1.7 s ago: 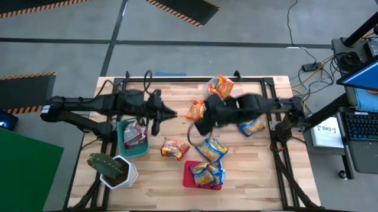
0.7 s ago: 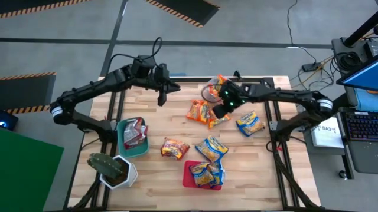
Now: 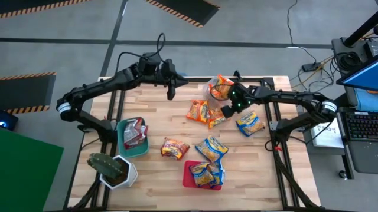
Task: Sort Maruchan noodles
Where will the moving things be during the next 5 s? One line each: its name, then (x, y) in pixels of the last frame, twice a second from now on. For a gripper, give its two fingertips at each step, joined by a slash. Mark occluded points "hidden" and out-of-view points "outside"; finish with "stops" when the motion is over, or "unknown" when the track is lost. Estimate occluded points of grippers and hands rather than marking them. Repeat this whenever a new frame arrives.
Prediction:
orange noodle packet: (217, 116) (216, 117) (212, 117) (211, 118) (210, 119) (210, 120) (210, 121) (211, 121) (210, 121) (209, 121) (207, 124)
orange noodle packet: (198, 111) (197, 111) (194, 110) (194, 110) (194, 110) (194, 110) (194, 110) (194, 111) (194, 110) (193, 108) (192, 107)
robot's left gripper: (187, 81)/(188, 82) (187, 77)/(187, 78) (187, 75)/(187, 77) (187, 76)/(188, 77) (191, 83)/(192, 84) (196, 97)/(196, 98) (194, 108)/(194, 110) (197, 118)/(197, 119) (200, 122)/(200, 123) stops
robot's right gripper: (223, 114)/(228, 111) (223, 114)/(227, 111) (215, 115)/(218, 113) (217, 117)/(217, 117) (214, 121)/(214, 121) (213, 119)/(215, 120) (211, 118)/(216, 120) (211, 116)/(216, 118) (212, 114)/(217, 116) (211, 118)/(216, 120) (211, 121)/(216, 123)

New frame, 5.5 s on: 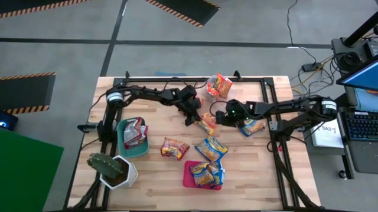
orange noodle packet: (207, 124) (206, 123) (208, 116) (211, 109) (217, 93) (223, 82) (221, 87) (219, 89) (218, 89) stops
robot's left gripper: (200, 120)/(200, 120) (199, 120)/(199, 121) (199, 120)/(199, 121) (198, 111)/(198, 112) (191, 86)/(192, 87) (191, 82)/(191, 83) stops
robot's right gripper: (216, 123)/(221, 124) (208, 121)/(213, 122) (204, 120)/(205, 120) (208, 116)/(208, 116) (221, 84)/(221, 84) (224, 79)/(224, 79) (221, 84)/(221, 84) (217, 88)/(218, 87) (216, 81)/(219, 80) (209, 81)/(209, 81) (207, 86)/(207, 86)

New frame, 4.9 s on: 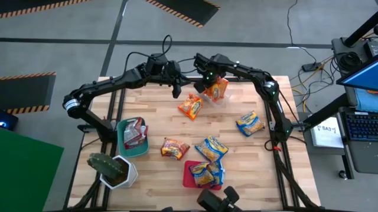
blue noodle packet: (250, 124) (250, 124) (250, 124) (250, 124) (250, 124) (250, 124) (250, 124) (246, 124) (239, 124) (233, 124) (225, 123)
robot's left gripper: (190, 81)/(190, 82) (190, 81)/(190, 82) (190, 81)/(190, 82) (190, 81)/(190, 82) (190, 81)/(190, 82) (190, 81)/(190, 82) (190, 81)/(190, 83) (188, 85)/(188, 86) (188, 91)/(188, 92) stops
robot's right gripper: (207, 86)/(207, 86) (205, 84)/(206, 83) (209, 81)/(211, 79) (214, 88)/(214, 88) (213, 89)/(213, 89) (209, 90)/(209, 90) (210, 82)/(210, 82) (216, 87)/(216, 87) (232, 116)/(232, 116) (243, 127)/(243, 127) (207, 110)/(207, 110)

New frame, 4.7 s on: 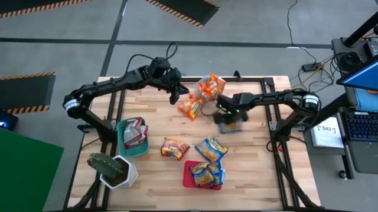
blue noodle packet: (230, 124) (222, 122) (214, 120) (211, 120) (211, 120) (211, 120) (211, 120) (211, 120) (210, 120) (207, 120) (205, 121)
robot's left gripper: (188, 91)/(188, 92) (187, 93)/(187, 94) (188, 92)/(189, 93) (194, 97)/(194, 98) (195, 104)/(195, 105) (199, 109)/(199, 110) (199, 112)/(199, 113) (203, 117)/(203, 118) stops
robot's right gripper: (226, 124)/(226, 124) (209, 109)/(209, 109) (223, 112)/(223, 112) (227, 113)/(227, 113) (224, 113)/(229, 114) (221, 113)/(228, 114) (220, 115)/(227, 116) (220, 115)/(227, 116) (219, 114)/(225, 116) (210, 114)/(215, 117) (208, 116)/(210, 117)

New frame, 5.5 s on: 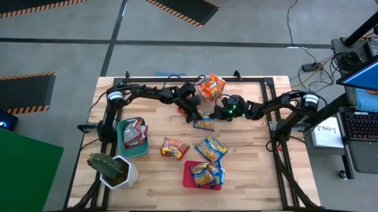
blue noodle packet: (204, 121) (205, 120) (205, 116) (204, 121) (200, 134) (199, 147) (199, 160) (199, 171) (199, 174) stops
robot's left gripper: (201, 119)/(201, 119) (200, 110)/(200, 110) (197, 99)/(197, 100) (193, 95)/(193, 96) (191, 103)/(191, 104) (188, 118)/(187, 120) (188, 142)/(188, 144) (186, 152)/(186, 154) (186, 162)/(186, 164) (186, 163)/(186, 165) (183, 164)/(183, 165)
robot's right gripper: (209, 115)/(209, 116) (208, 115)/(208, 115) (207, 111)/(207, 111) (205, 111)/(205, 111) (201, 126)/(201, 126) (207, 158)/(207, 157) (205, 170)/(206, 170) (197, 172)/(198, 172) (197, 172)/(198, 172) (195, 172)/(199, 170) (192, 172)/(198, 168)

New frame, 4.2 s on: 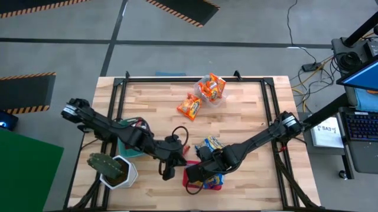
robot's left gripper: (186, 163)/(186, 164) (184, 163)/(184, 164) (182, 165)/(182, 167) (182, 168)/(182, 170) (189, 169)/(189, 170) (204, 172)/(204, 173) (202, 171)/(202, 173) (195, 169)/(195, 171) (191, 165)/(191, 167) (183, 150)/(183, 152) (175, 137)/(175, 139)
robot's right gripper: (196, 171)/(198, 170) (193, 172)/(199, 170) (192, 169)/(198, 166) (194, 164)/(200, 159) (198, 161)/(200, 158) (205, 153)/(205, 152) (205, 153)/(205, 153) (205, 153)/(205, 152) (205, 153)/(206, 152) (208, 147)/(208, 147) (212, 144)/(212, 144)

